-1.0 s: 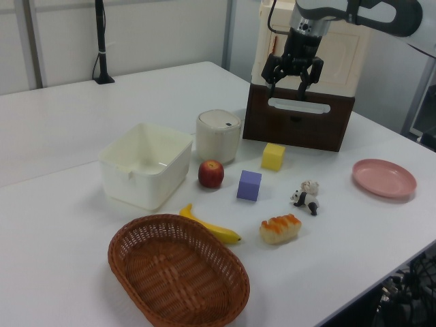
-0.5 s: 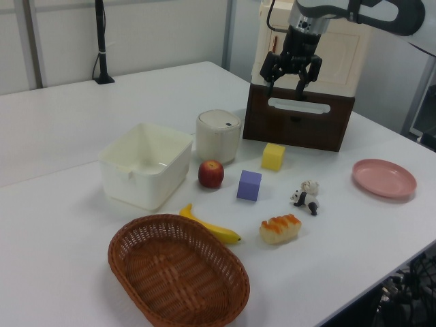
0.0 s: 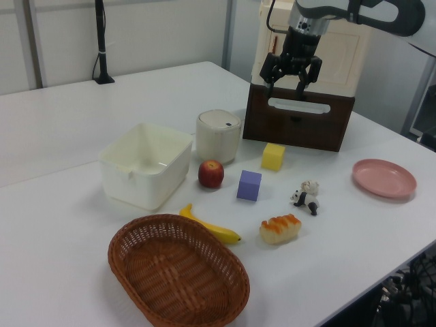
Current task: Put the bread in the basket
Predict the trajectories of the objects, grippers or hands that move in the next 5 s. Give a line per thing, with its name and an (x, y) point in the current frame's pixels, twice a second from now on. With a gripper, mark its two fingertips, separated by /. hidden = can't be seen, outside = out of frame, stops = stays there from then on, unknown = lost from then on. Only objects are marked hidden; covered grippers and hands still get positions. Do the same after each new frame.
gripper: (297, 97)/(268, 97) (292, 105)/(269, 110) (300, 127)/(307, 140) (296, 149)/(319, 158) (272, 154)/(291, 171) (269, 186)/(289, 204) (274, 197)/(295, 215) (273, 207)/(292, 225) (274, 211)/(294, 228) (276, 217)/(295, 234) (283, 226)/(287, 229)

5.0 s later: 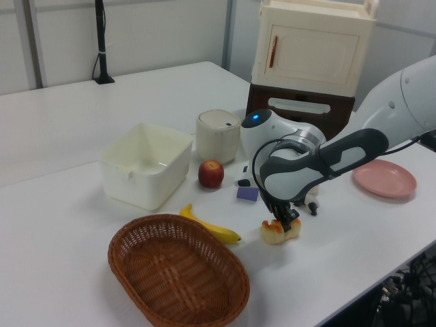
bread loaf with orange top: (281, 230) (266, 201) (240, 194) (215, 209) (196, 240) (197, 264) (197, 268) stops
gripper: (283, 226)/(287, 229) (270, 202)/(272, 204) (245, 190)/(245, 193) (219, 211)/(217, 214) (200, 239)/(195, 243) (210, 229)/(182, 251) (223, 193)/(193, 209) (261, 137)/(230, 146) (296, 109)/(265, 116) (300, 109)/(269, 111) (297, 112)/(268, 115)

